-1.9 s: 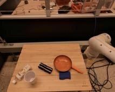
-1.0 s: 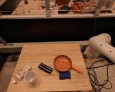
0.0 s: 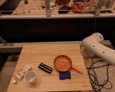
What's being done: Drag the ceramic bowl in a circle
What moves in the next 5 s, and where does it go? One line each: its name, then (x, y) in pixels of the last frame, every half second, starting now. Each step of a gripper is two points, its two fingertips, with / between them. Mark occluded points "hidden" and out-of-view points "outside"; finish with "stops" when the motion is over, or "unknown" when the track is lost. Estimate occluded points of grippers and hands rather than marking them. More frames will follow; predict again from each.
robot's right gripper: (86, 66)/(81, 53) (86, 65)/(79, 53) (86, 64)/(77, 53) (86, 63)/(76, 53) (85, 62)/(74, 53) (84, 62)/(72, 54) (83, 61)/(70, 54) (81, 61)/(68, 55) (80, 61)/(67, 57) (79, 62)/(67, 59) (78, 63)/(66, 61)

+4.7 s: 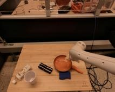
orange ceramic bowl: (63, 64) (63, 64) (63, 64) (63, 64) (63, 64) (63, 64) (61, 64) (59, 64) (55, 64) (51, 62) (48, 61)
black bar with white stripes: (45, 68) (45, 68) (45, 68) (45, 68) (45, 68) (45, 68) (45, 68) (45, 68) (44, 69) (43, 70) (41, 71)
robot's right gripper: (79, 62)/(66, 60) (78, 63)/(66, 61) (76, 63)/(64, 62) (75, 62)/(63, 62) (74, 62)/(63, 62) (73, 61)/(62, 62) (71, 61)/(61, 63) (67, 62)/(61, 63) (63, 61)/(61, 61) (59, 60)/(58, 60) (56, 59)/(56, 59)

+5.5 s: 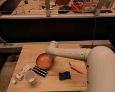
orange ceramic bowl: (45, 61) (44, 60) (44, 60) (44, 60) (45, 60) (45, 60) (45, 60) (45, 60) (45, 60) (45, 59) (48, 58)
robot's right gripper: (54, 59)/(53, 59) (53, 58)/(52, 58) (52, 58)/(52, 58) (53, 57)/(52, 58) (53, 57)/(52, 58) (53, 57)/(52, 58) (53, 57)/(52, 58) (53, 57)/(52, 58) (53, 57)/(52, 58) (56, 57)/(50, 59) (55, 56)/(54, 57)

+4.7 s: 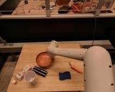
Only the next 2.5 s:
orange ceramic bowl: (45, 59) (49, 57) (53, 55) (56, 56) (57, 61) (50, 65)
robot's right gripper: (55, 57)/(51, 58) (57, 55)/(57, 55) (61, 53)/(60, 54) (65, 56)/(65, 56) (66, 60)/(65, 60) (59, 63)/(58, 63)

